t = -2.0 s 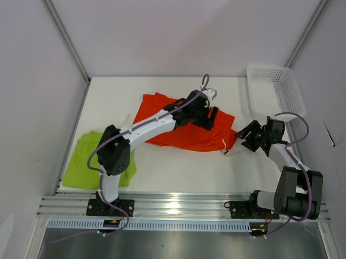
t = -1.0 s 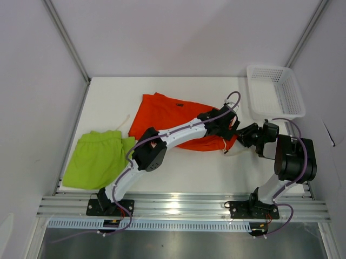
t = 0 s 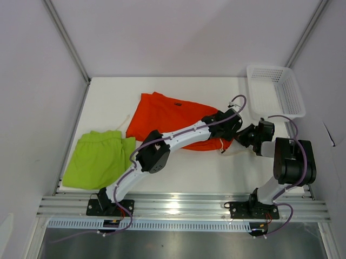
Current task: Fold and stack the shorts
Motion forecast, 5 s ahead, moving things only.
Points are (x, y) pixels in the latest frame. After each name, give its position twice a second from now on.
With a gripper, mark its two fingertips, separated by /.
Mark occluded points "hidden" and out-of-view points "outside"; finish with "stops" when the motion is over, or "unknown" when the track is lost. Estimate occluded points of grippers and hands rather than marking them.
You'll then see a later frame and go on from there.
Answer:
robot's left gripper: (217, 129)/(229, 136) (218, 132)/(228, 139) (222, 138)/(222, 138) (218, 138)/(218, 138) (222, 145)/(222, 145) (217, 149)/(227, 156) (211, 136)/(224, 143) (216, 129)/(229, 136) (205, 141)/(214, 145) (206, 146)/(214, 149) (207, 147)/(216, 151)
robot's right gripper: (232, 135)/(232, 135) (233, 135)/(233, 135) (232, 135)/(232, 135) (231, 135)/(231, 135) (231, 135)/(231, 135) (231, 133)/(232, 136) (234, 127)/(239, 138) (229, 135)/(234, 147) (220, 135)/(225, 147) (215, 136)/(219, 143) (217, 140)/(218, 141)

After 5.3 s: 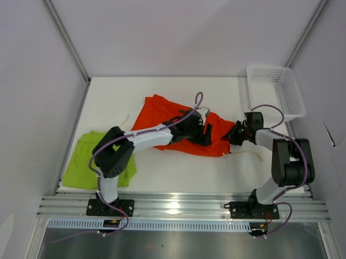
orange shorts: (181, 128) (192, 128) (195, 129) (196, 130) (194, 129) (192, 130) (187, 133) (182, 134) (178, 135) (180, 136) (182, 137)
robot's left gripper: (199, 139)/(211, 143) (170, 133)/(183, 134) (172, 143)/(184, 143) (179, 150)/(192, 152) (178, 151)/(192, 153) (156, 132)/(171, 131) (146, 144)/(159, 142) (151, 144)/(160, 142) (153, 143)/(160, 142) (154, 144)/(161, 143) (150, 143)/(158, 141)
robot's right gripper: (222, 139)/(223, 140) (235, 133)/(236, 133) (237, 120)/(238, 120) (234, 118)/(235, 118) (223, 109)/(225, 109) (223, 110)/(224, 110) (212, 110)/(213, 110) (196, 113)/(197, 113) (173, 127)/(174, 127) (167, 139)/(182, 140) (171, 123)/(173, 124)

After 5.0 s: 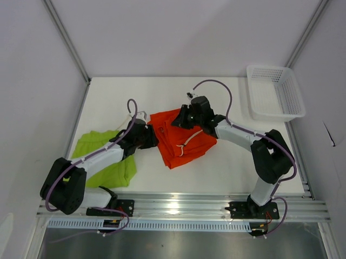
orange shorts: (182, 137) (182, 137) (181, 137) (181, 136) (181, 135) (181, 135) (180, 135) (182, 134) (189, 134) (184, 138) (179, 141)
robot's left gripper: (150, 142)/(158, 141) (152, 134)/(155, 134) (154, 136)/(155, 135) (156, 126)/(156, 126) (166, 123)/(166, 123) (162, 126)/(162, 126) (163, 124)/(163, 124) (156, 111)/(162, 110) (155, 118)/(162, 117) (151, 121)/(161, 120) (144, 138)/(159, 135)
robot's right gripper: (172, 124)/(173, 124) (171, 127)/(171, 127) (164, 132)/(164, 132) (163, 129)/(167, 130) (190, 108)/(198, 110) (191, 110)/(200, 113) (190, 113)/(193, 115) (198, 116)/(198, 116) (216, 129)/(216, 130) (194, 154)/(207, 160) (201, 136)/(212, 143)

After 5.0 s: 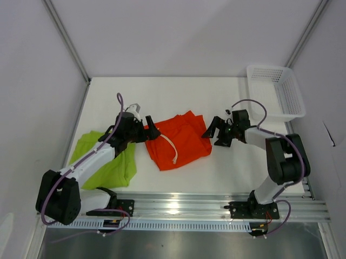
orange shorts: (179, 141) (178, 141) (177, 141) (173, 143) (177, 142) (178, 141) (180, 141) (181, 141) (177, 142) (177, 142) (168, 146)
robot's left gripper: (145, 136)/(160, 133) (145, 146)/(159, 142) (147, 146)/(161, 142) (143, 150)/(157, 145) (141, 149)/(156, 144) (146, 146)/(160, 142) (149, 141)/(163, 137) (150, 140)/(164, 136) (153, 137)/(165, 134) (157, 140)/(162, 138) (158, 137)/(158, 137)
robot's right gripper: (202, 137)/(213, 143) (194, 127)/(203, 132) (189, 129)/(197, 131) (191, 134)/(191, 134) (197, 133)/(197, 133) (196, 130)/(202, 132) (194, 130)/(201, 133) (196, 128)/(200, 133) (187, 132)/(193, 133) (190, 136)/(190, 136) (180, 144)/(180, 144)

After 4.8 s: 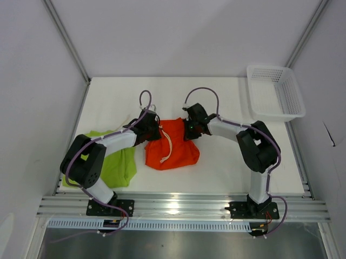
orange shorts: (171, 146) (163, 146) (138, 149) (111, 155) (103, 159) stops
robot's left gripper: (160, 136)/(160, 136) (154, 137)/(154, 137) (133, 129)/(133, 129) (99, 141)/(99, 141) (87, 145)/(87, 145) (85, 147)/(89, 143) (66, 136)/(84, 124) (101, 129)/(118, 120) (136, 137)/(153, 134) (134, 141)/(151, 140) (135, 141)/(152, 143)
robot's right gripper: (184, 140)/(184, 140) (173, 138)/(173, 138) (151, 137)/(151, 137) (124, 149)/(124, 149) (113, 153)/(113, 153) (117, 157)/(118, 157) (114, 155)/(126, 150) (152, 126)/(168, 125) (200, 128)/(217, 127) (219, 136)/(238, 138) (218, 137)/(237, 139)

